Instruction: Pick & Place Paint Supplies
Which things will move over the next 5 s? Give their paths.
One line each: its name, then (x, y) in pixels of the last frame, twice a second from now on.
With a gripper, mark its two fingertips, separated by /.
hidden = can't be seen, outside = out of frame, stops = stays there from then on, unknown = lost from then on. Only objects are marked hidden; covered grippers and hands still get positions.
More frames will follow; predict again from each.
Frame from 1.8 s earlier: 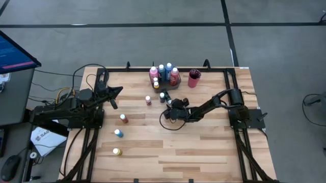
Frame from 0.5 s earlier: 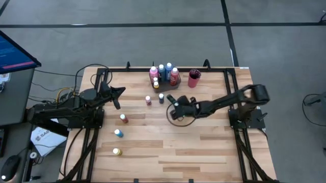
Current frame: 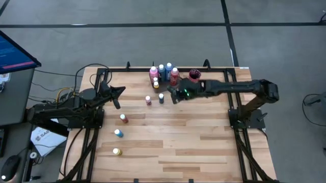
robot's right gripper: (175, 96)/(178, 95) (169, 89)/(172, 88) (165, 88)/(168, 86) (165, 89)/(168, 87) (161, 87)/(166, 85) (160, 85)/(163, 84) (157, 88)/(161, 85) (160, 95)/(165, 89) (158, 98)/(163, 93) (160, 98)/(164, 94) (161, 95)/(164, 93)

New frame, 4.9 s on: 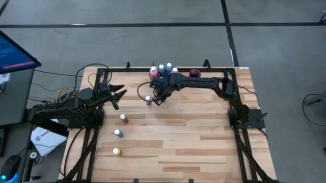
robot's right gripper: (161, 97)/(164, 94) (166, 79)/(169, 77) (167, 76)/(170, 75) (166, 79)/(169, 77) (166, 80)/(168, 79) (166, 81)/(169, 79) (164, 82)/(167, 80) (163, 81)/(168, 79) (160, 79)/(165, 77) (160, 79)/(165, 76) (158, 77)/(164, 74)

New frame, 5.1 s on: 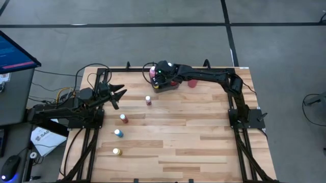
robot's left gripper: (124, 85)/(126, 89) (125, 87)/(126, 91) (113, 84)/(115, 87) (118, 87)/(118, 87) (117, 84)/(117, 84) stops
robot's right gripper: (157, 77)/(163, 73) (144, 92)/(149, 87) (144, 97)/(148, 91) (144, 100)/(148, 94) (144, 99)/(148, 93) (145, 99)/(148, 93) (146, 97)/(149, 93) (146, 96)/(148, 94) (157, 77)/(159, 75) (163, 79)/(166, 77) (165, 78)/(167, 75)

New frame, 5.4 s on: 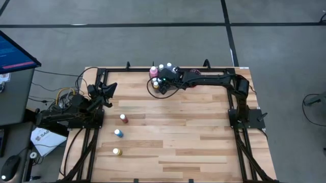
small red paint bottle: (124, 118) (124, 118) (124, 118) (124, 118) (124, 118) (124, 118) (124, 118) (124, 118) (124, 118) (124, 118) (127, 112)
robot's right gripper: (164, 80)/(166, 78) (162, 81)/(164, 79) (161, 82)/(164, 80) (160, 83)/(164, 80) (157, 78)/(162, 73) (136, 100)/(137, 93) (119, 114)/(120, 106) (120, 118)/(120, 111) (121, 118)/(121, 111) (121, 119)/(121, 112) (121, 117)/(121, 114)

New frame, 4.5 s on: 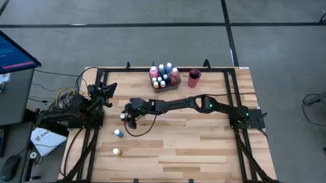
small red paint bottle: (124, 118) (127, 112) (129, 105) (157, 96) (180, 87) (177, 81) (169, 81) (167, 83) stops
robot's right gripper: (121, 119)/(121, 112) (121, 117)/(121, 114) (125, 106)/(125, 103) (153, 89)/(153, 86) (178, 84)/(179, 81) (173, 78)/(175, 76) (166, 79)/(168, 77) (164, 82)/(166, 80) (164, 84)/(166, 81) stops

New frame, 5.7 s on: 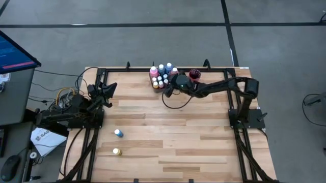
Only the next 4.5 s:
small light blue paint bottle: (119, 133) (119, 133) (119, 133) (119, 133) (119, 133) (119, 133) (119, 133) (118, 133) (131, 118) (144, 103)
robot's left gripper: (117, 83)/(117, 83) (117, 83)/(117, 83) (117, 83)/(117, 83) (117, 83)/(117, 83) (117, 83)/(117, 83) (117, 84)/(117, 84) (120, 85)/(120, 85) (123, 86)/(123, 86) (125, 87)/(125, 87) (116, 83)/(116, 83)
robot's right gripper: (162, 82)/(167, 77) (161, 82)/(166, 75) (133, 114)/(134, 105) (113, 127)/(113, 118) (112, 132)/(112, 123) (114, 134)/(114, 126) (115, 135)/(116, 127) (114, 134)/(115, 130) (121, 125)/(121, 120) (151, 97)/(151, 93)

